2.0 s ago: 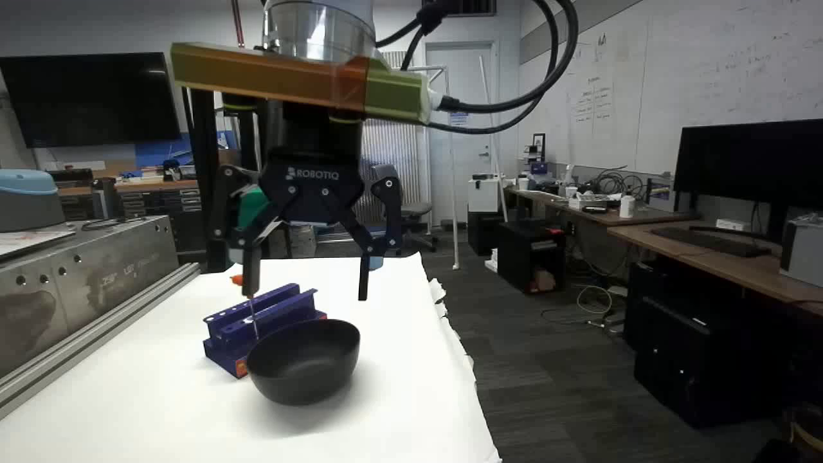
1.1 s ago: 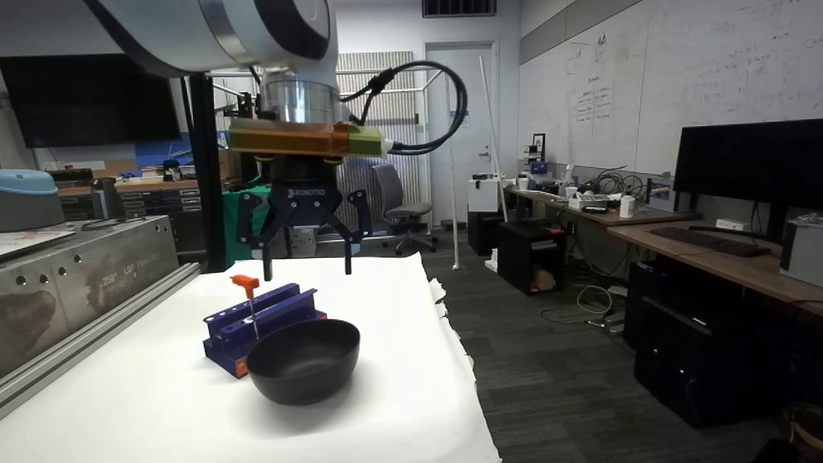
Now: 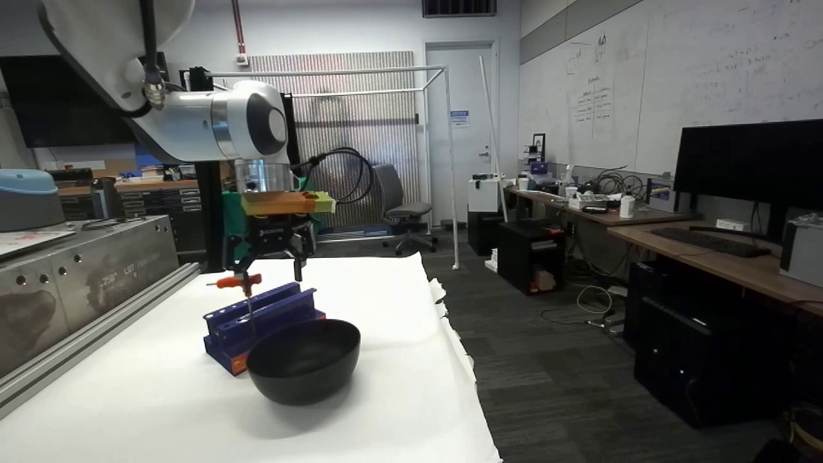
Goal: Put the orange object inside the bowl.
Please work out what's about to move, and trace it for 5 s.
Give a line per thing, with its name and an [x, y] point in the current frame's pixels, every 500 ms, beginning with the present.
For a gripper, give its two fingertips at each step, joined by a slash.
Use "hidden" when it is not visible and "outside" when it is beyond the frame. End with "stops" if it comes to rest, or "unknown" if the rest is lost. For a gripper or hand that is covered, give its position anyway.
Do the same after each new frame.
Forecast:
orange T-handle hex key: [248, 307] [250, 307] [249, 308] [249, 309] [249, 309] [251, 308] [257, 304] [262, 298] [261, 286] [260, 260] [274, 249]
gripper: [298, 282]/[250, 293] [290, 278]/[244, 289] [277, 288]/[247, 295] [274, 291]/[243, 298] [274, 285]/[229, 295] [265, 283]/[228, 294] [261, 291]/[248, 295] [260, 289]/[256, 290] [257, 276]/[251, 277] [256, 251]/[251, 253] [272, 239]/[267, 240]

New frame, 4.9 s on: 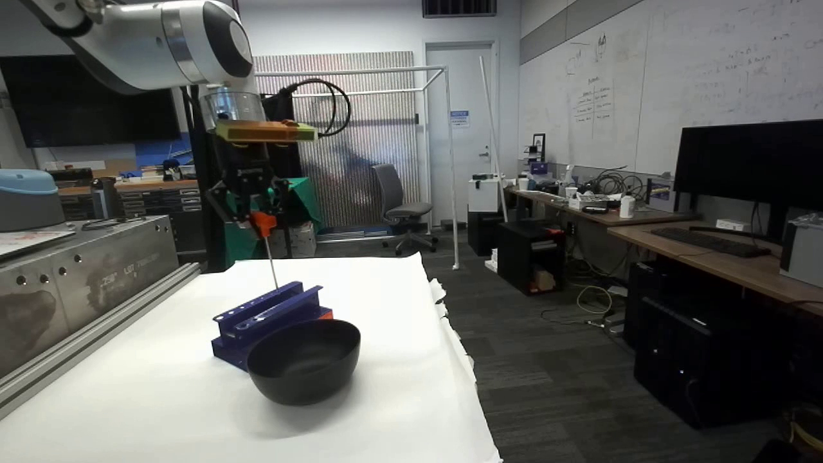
orange T-handle hex key: [267, 248] [293, 253] [314, 279] [317, 308] [318, 318] [318, 327] [319, 340] stops
gripper: [266, 239]/[260, 241] [292, 244]/[286, 245] [311, 272]/[305, 273] [317, 303]/[310, 304] [315, 321]/[309, 323] [318, 339]/[311, 341] [326, 344]/[293, 350] [333, 330]/[279, 340] [332, 299]/[279, 306] [329, 275]/[277, 276] [327, 278]/[273, 275]

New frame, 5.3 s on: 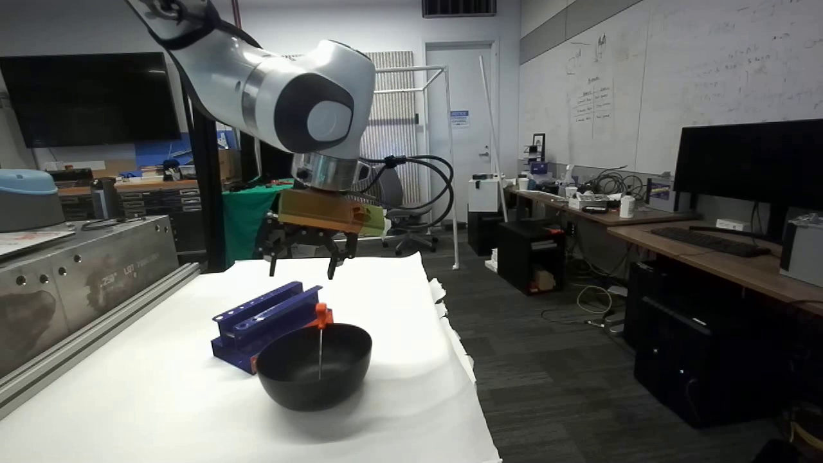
orange T-handle hex key: [321, 338] [321, 338] [321, 338] [321, 338] [321, 338] [321, 337] [316, 322] [303, 287] [291, 252] [260, 249] [239, 257]
gripper: [327, 279]/[274, 276] [329, 266]/[278, 273] [331, 287]/[279, 296] [343, 301]/[293, 309] [342, 311]/[294, 317] [330, 320]/[309, 323] [322, 316]/[311, 318] [313, 265]/[302, 267] [298, 220]/[286, 223] [262, 227]/[251, 228] [237, 231]/[225, 232]

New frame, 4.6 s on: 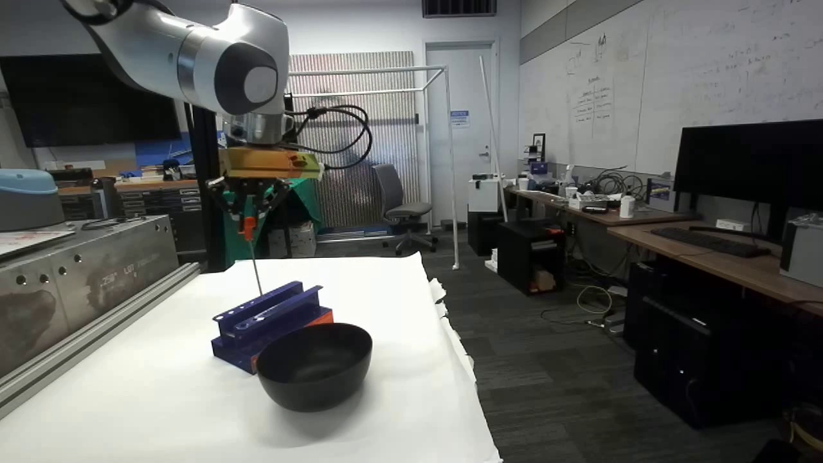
orange T-handle hex key: [252, 252] [235, 258] [242, 268] [248, 275] [246, 273] [244, 271] [243, 270] [242, 274] [240, 277] [239, 280] [241, 284]
gripper: [254, 230]/[243, 231] [236, 231]/[224, 232] [243, 239]/[231, 240] [250, 246]/[238, 247] [249, 247]/[236, 249] [245, 240]/[233, 241] [246, 239]/[233, 239] [246, 242]/[233, 243] [244, 245]/[232, 245] [243, 247]/[231, 248] [245, 252]/[232, 252]

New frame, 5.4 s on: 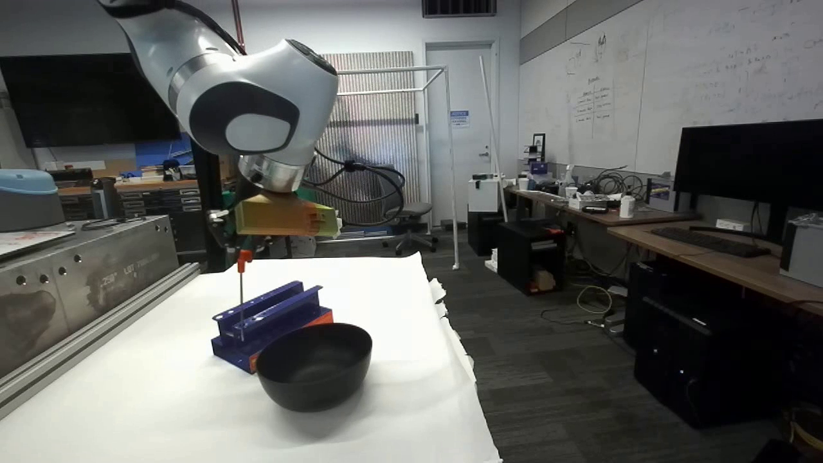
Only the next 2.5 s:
orange T-handle hex key: [242, 292] [242, 299] [242, 304] [242, 304] [243, 309] [245, 315]
gripper: [246, 261]/[234, 262] [245, 269]/[233, 270] [246, 274]/[234, 274] [246, 274]/[234, 275] [248, 275]/[236, 277] [252, 284]/[232, 290]

